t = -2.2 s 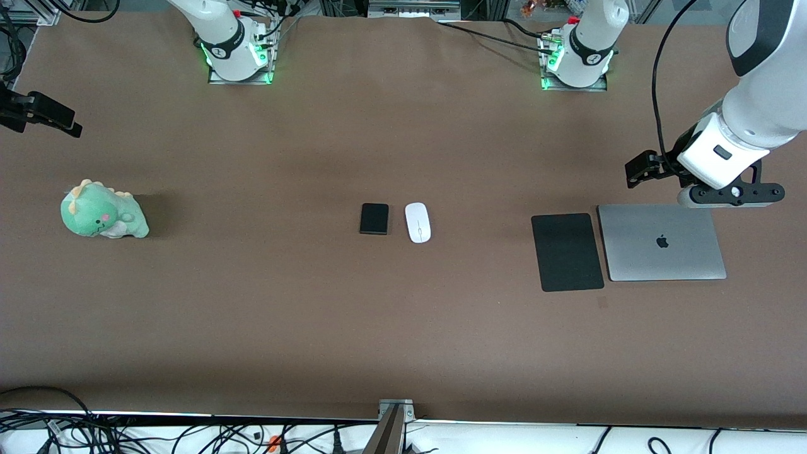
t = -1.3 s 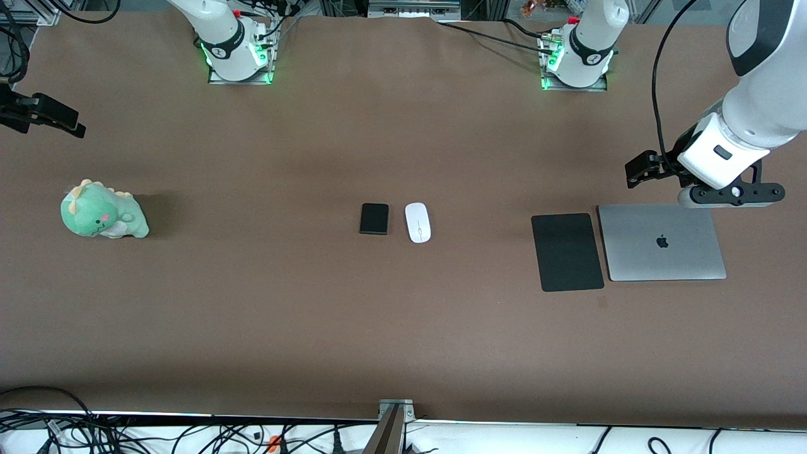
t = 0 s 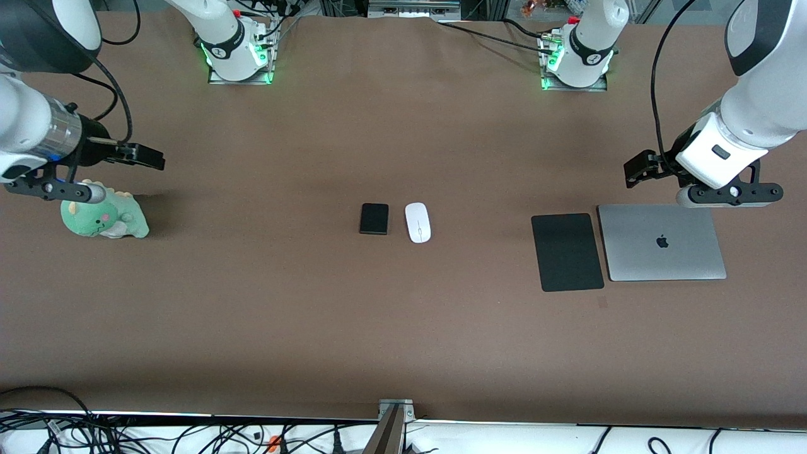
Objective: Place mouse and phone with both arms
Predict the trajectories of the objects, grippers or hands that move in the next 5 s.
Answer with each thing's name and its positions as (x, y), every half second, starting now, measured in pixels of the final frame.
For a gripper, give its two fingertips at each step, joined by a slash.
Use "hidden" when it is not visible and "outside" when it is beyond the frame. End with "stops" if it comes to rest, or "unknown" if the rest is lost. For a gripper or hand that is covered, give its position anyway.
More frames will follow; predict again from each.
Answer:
small black phone: (375, 218) (375, 218) (375, 218) (375, 218) (375, 218) (375, 218) (375, 218) (375, 218) (375, 218) (360, 228) (312, 254)
robot's left gripper: (629, 183)/(678, 182) (629, 183)/(678, 182) (629, 183)/(678, 182) (601, 192)/(647, 188) (551, 209)/(593, 203) stops
robot's right gripper: (117, 159)/(161, 165) (169, 175)/(211, 185) (229, 192)/(269, 201) (292, 205)/(331, 208) (327, 212)/(363, 216) (357, 214)/(390, 218) (359, 220)/(391, 223) (358, 220)/(390, 223) (362, 221)/(389, 222) (349, 225)/(376, 224) (293, 249)/(322, 245)

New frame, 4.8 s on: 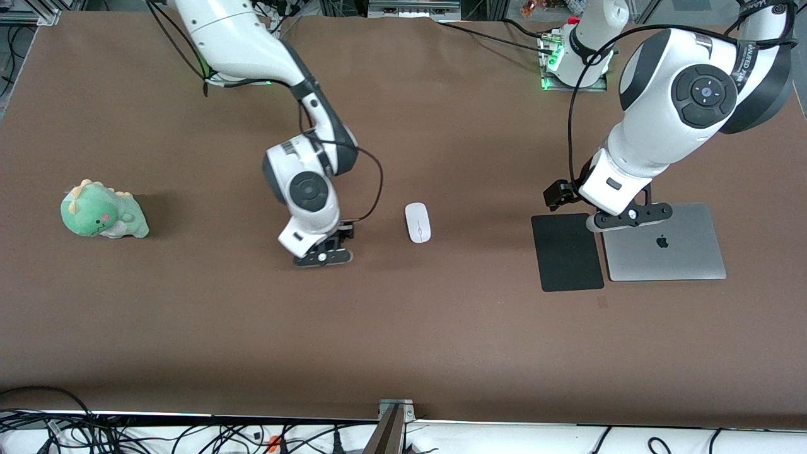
small black phone: (332, 248) (273, 265) (217, 253) (194, 236) (187, 233) stops
white computer mouse: (417, 222) (417, 222) (417, 222) (417, 222) (417, 222) (417, 222) (417, 224) (440, 237) (501, 251) (557, 247) (578, 245)
robot's left gripper: (552, 206)/(595, 200) (539, 201)/(582, 196) (474, 214)/(513, 212) (420, 208)/(454, 203) (404, 214)/(435, 208) (404, 225)/(435, 219) (407, 224)/(427, 220) (418, 238)/(439, 235) (500, 249)/(522, 249) (563, 244)/(585, 244) (565, 242)/(588, 242)
robot's right gripper: (311, 242)/(340, 240) (253, 258)/(282, 253) (204, 252)/(232, 249) (180, 239)/(208, 239) (171, 236)/(198, 236) (167, 234)/(199, 234) (162, 231)/(195, 230) (146, 226)/(182, 225) (130, 206)/(167, 205) (95, 173)/(137, 170) (56, 134)/(103, 134)

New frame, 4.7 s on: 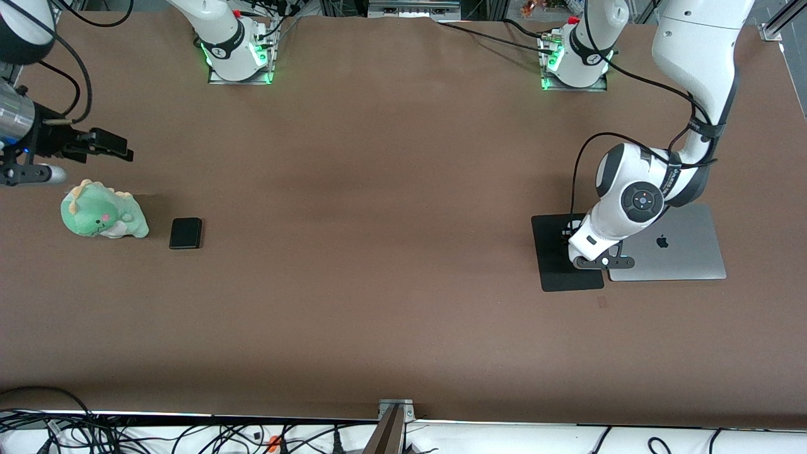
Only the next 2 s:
robot's left gripper: (567, 242)/(589, 242) (561, 242)/(592, 242) (577, 236)/(614, 234) (627, 194)/(671, 188) (663, 155)/(713, 149)
robot's right gripper: (87, 159)/(130, 158) (44, 123)/(93, 123) (31, 113)/(81, 115) (32, 118)/(82, 119) (35, 123)/(85, 124)

